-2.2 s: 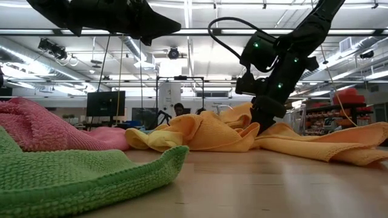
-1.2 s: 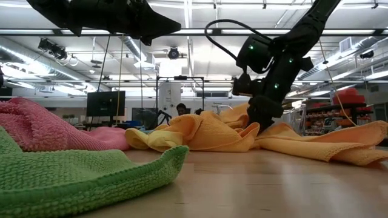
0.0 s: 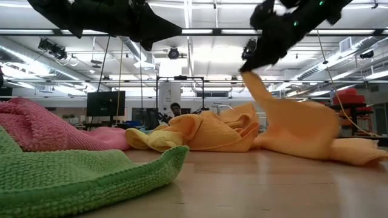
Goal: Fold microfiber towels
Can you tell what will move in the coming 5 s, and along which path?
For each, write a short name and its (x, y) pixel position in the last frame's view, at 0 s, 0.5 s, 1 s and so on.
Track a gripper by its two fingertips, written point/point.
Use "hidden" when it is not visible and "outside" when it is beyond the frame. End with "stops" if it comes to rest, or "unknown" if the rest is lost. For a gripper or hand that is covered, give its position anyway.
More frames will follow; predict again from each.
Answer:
orange microfiber towel: (303, 130) (267, 106) (257, 105) (251, 103) (256, 98) (270, 85) (285, 70) (274, 70) (290, 65) (316, 81) (263, 111)
robot's left gripper: (182, 32)/(182, 32) (203, 32)/(203, 25) (207, 71)/(211, 61) (210, 93)/(212, 85) (211, 101)/(212, 99) (216, 33)/(215, 32) outside outside outside outside outside
robot's right gripper: (242, 71)/(242, 71) (234, 21)/(234, 21) (222, 19)/(223, 18) (226, 21)/(226, 21) (226, 22)/(226, 22) outside outside outside outside outside (303, 29)/(303, 29)

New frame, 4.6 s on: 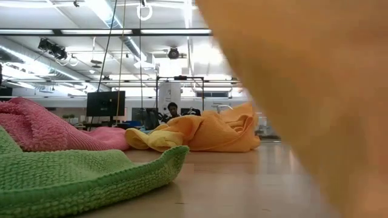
orange microfiber towel: (321, 85) (249, 118) (254, 135) (255, 142) (255, 142) (255, 142) (255, 142) (254, 140) (253, 138) (253, 138) (262, 146)
robot's left gripper: outside (192, 2)/(192, 1) (186, 21)/(184, 19) (188, 56)/(184, 55) (186, 91)/(175, 94) (184, 111)/(177, 115) (177, 117)/(176, 117) (183, 85)/(183, 85) (190, 68)/(190, 68) (205, 82)/(204, 81) (201, 112)/(199, 111)
robot's right gripper: outside (291, 39)/(291, 39) (285, 63)/(285, 63) (294, 82)/(294, 82) (286, 78)/(286, 78) (285, 77)/(285, 77) (284, 76)/(284, 76) (299, 73)/(298, 73) (315, 78)/(315, 78) (349, 92)/(348, 91) (364, 101)/(364, 101)

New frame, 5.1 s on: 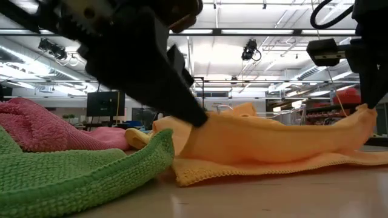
orange microfiber towel: (264, 147) (267, 150) (267, 151) (267, 152) (267, 153) (259, 152) (255, 151) (271, 155) (299, 160) (324, 164) (336, 162)
robot's left gripper: (202, 122)/(200, 121) (197, 160)/(195, 160) (203, 117)/(193, 106) (198, 149)/(193, 150) (183, 170)/(178, 174) (179, 167)/(173, 169) (183, 138)/(175, 137) (197, 84)/(192, 78) (196, 93)/(193, 89) (209, 64)/(205, 56) (204, 56)/(194, 46)
robot's right gripper: (370, 108)/(370, 108) outside outside (332, 116)/(320, 115) (301, 144)/(296, 141) (290, 138)/(288, 135) (292, 106)/(284, 108) (296, 129)/(285, 129) (283, 193)/(264, 186) outside outside

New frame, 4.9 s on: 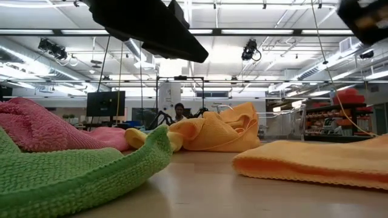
orange microfiber towel: (336, 162) (336, 162) (337, 161) (338, 160) (338, 160) (338, 160) (339, 159) (339, 152) (337, 144) (337, 139) (338, 145)
robot's left gripper: (204, 56)/(194, 46) (205, 57)/(195, 49) (205, 56)/(196, 48) (223, 101)/(200, 117) (245, 128)/(225, 148) (265, 138)/(231, 165) (259, 168)/(242, 184) (240, 99)/(239, 99) (272, 55)/(271, 55) (288, 98)/(288, 98) (288, 125)/(287, 126)

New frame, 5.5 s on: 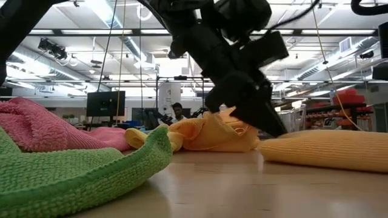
orange microfiber towel: (339, 151) (339, 151) (339, 151) (339, 151) (339, 151) (338, 151) (338, 151) (339, 151) (339, 147) (338, 144) (338, 140)
robot's left gripper: (286, 135)/(285, 138) (288, 106)/(289, 105) (288, 126)/(294, 123) (290, 141)/(299, 138) (291, 146)/(298, 145) (296, 155)/(296, 155) (292, 154)/(293, 154) (289, 151)/(290, 151) (289, 125)/(290, 124) (294, 127)/(294, 127) (291, 106)/(292, 106)

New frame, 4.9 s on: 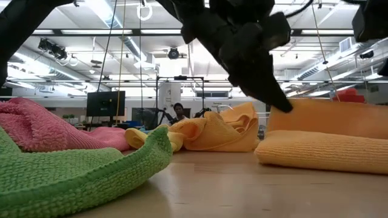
orange microfiber towel: (338, 139) (338, 141) (338, 142) (338, 144) (338, 147) stops
robot's left gripper: (290, 110)/(290, 110) (298, 98)/(297, 97) (295, 107)/(294, 106) (298, 141)/(297, 140) (294, 134)/(288, 130) (297, 96)/(294, 87) (324, 78)/(322, 69) (330, 78)/(330, 70) (344, 86)/(346, 79) (345, 99)/(347, 93) (351, 97)/(353, 91)
robot's right gripper: outside outside outside outside outside outside (372, 37)/(348, 46) (357, 74)/(342, 77) (358, 87)/(345, 90) (360, 83)/(346, 88) (360, 76)/(346, 84)

